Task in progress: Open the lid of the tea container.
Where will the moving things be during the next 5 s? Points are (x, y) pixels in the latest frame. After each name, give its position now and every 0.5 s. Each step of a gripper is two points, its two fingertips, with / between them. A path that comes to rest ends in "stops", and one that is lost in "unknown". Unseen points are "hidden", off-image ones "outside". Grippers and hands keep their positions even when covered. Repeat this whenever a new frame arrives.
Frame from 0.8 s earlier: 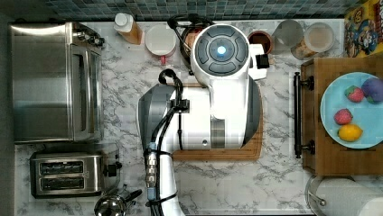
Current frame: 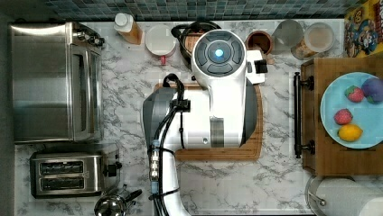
gripper: (221, 90)/(216, 86) (230, 117)/(220, 109) (245, 127)/(225, 109) (247, 133)/(227, 115) (245, 123)/(227, 105) (245, 127)/(229, 108) (244, 128)/(229, 110) (241, 127)/(225, 109) (241, 124)/(228, 108) (237, 121)/(230, 112) (241, 122)/(232, 114)

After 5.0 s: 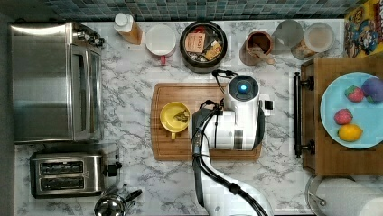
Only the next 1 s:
gripper: (241, 122)/(232, 114) (228, 116)/(218, 109) (222, 109)/(210, 102)

